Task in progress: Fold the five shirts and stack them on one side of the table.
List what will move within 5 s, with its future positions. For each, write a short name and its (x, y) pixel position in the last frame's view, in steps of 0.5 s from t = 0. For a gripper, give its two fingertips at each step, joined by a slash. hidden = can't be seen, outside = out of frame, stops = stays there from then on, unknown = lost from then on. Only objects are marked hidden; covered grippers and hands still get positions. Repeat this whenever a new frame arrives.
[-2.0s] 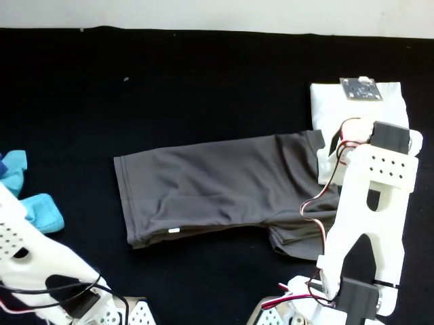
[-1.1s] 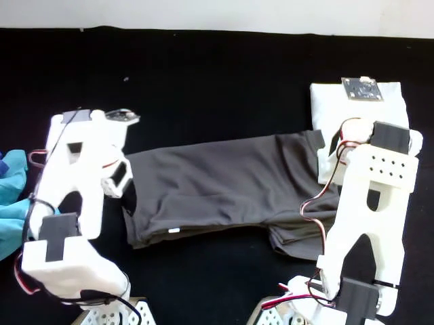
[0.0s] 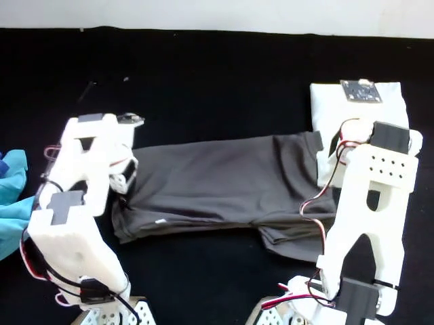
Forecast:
dark gray shirt: (231, 190) (191, 186) (190, 186) (188, 184) (185, 182) (184, 181) (186, 181) (191, 179) stops
left gripper: (117, 205)/(124, 205) (73, 190)/(80, 188) (62, 200)/(93, 200) (63, 180)/(91, 177) (65, 161)/(89, 153) (69, 157)/(95, 149) (73, 168)/(81, 165) (71, 195)/(79, 195) (52, 189)/(65, 184) (68, 206)/(79, 205) (72, 210)/(81, 210)
right gripper: (332, 186)/(340, 187) (317, 190)/(326, 192) (307, 171)/(321, 172) (294, 170)/(308, 171) (282, 169)/(295, 170) (271, 165)/(283, 164) (261, 176)/(271, 173) (277, 181)/(285, 177) (277, 161)/(286, 158) (254, 190)/(263, 186) (239, 230)/(251, 225)

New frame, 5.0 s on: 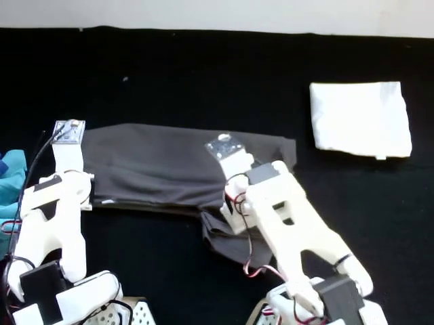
right gripper: (239, 230)/(251, 225) (239, 240)/(251, 235) (237, 246)/(249, 239) (237, 244)/(247, 239) (237, 244)/(246, 239) (238, 247)/(247, 242) (240, 249)/(249, 244) (243, 244)/(250, 239) stops

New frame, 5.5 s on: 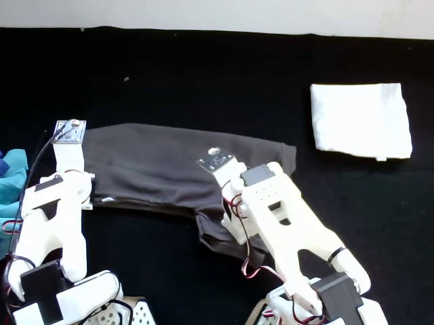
right gripper: (243, 240)/(250, 236) (245, 243)/(252, 239) (244, 240)/(252, 236) (244, 245)/(254, 240) (244, 248)/(256, 242) (241, 246)/(256, 238) (236, 260)/(252, 250) (240, 257)/(252, 249) (242, 247)/(250, 242) (243, 242)/(250, 238) (243, 241)/(250, 237)

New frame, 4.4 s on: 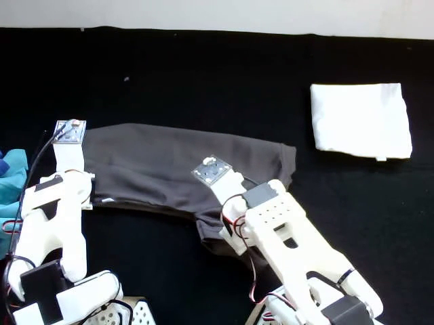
dark gray shirt: (190, 181) (190, 181) (190, 181) (190, 181) (190, 181) (190, 181) (190, 180) (188, 176) (184, 173) stops
right gripper: (243, 242)/(250, 238) (243, 241)/(250, 237) (242, 244)/(249, 239) (239, 252)/(249, 246) (236, 261)/(248, 253) (238, 262)/(249, 255) (245, 252)/(252, 248) (254, 228)/(261, 225) (260, 187)/(267, 184) (264, 167)/(273, 163) (224, 190)/(234, 185)

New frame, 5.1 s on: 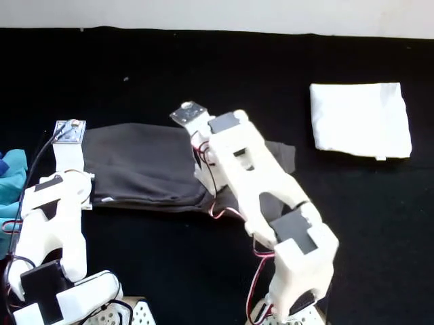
dark gray shirt: (184, 172) (184, 172) (184, 172) (184, 172) (184, 172) (187, 173) (165, 174) (181, 174) (202, 174) (213, 174) (216, 174)
left gripper: (72, 210)/(81, 210) (72, 210)/(81, 210) (64, 195)/(76, 194) (57, 171)/(86, 162) (71, 166)/(95, 160) (86, 168)/(96, 165) (58, 161)/(65, 158) (124, 160)/(130, 161) (203, 171)/(208, 175) (238, 162)/(245, 169) (233, 156)/(243, 165)
right gripper: (216, 195)/(226, 190) (207, 190)/(216, 185) (229, 176)/(239, 172) (255, 187)/(265, 183) (305, 198)/(315, 197) (320, 234)/(329, 235) (317, 257)/(326, 259) (318, 256)/(326, 258) (320, 252)/(329, 254) stops

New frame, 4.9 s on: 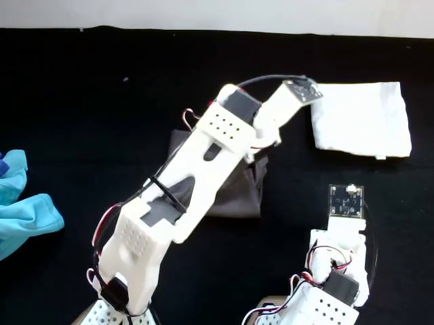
dark gray shirt: (216, 174) (216, 173) (218, 173) (219, 173) (220, 174) (222, 179) stops
left gripper: (240, 158)/(248, 166) (206, 150)/(224, 160) (206, 155)/(222, 165) (206, 159)/(220, 169) (210, 173)/(224, 182) (223, 184)/(235, 194) (213, 172)/(228, 182) (231, 196)/(242, 206) (230, 192)/(240, 201) (222, 195)/(232, 204) (201, 174)/(212, 180)

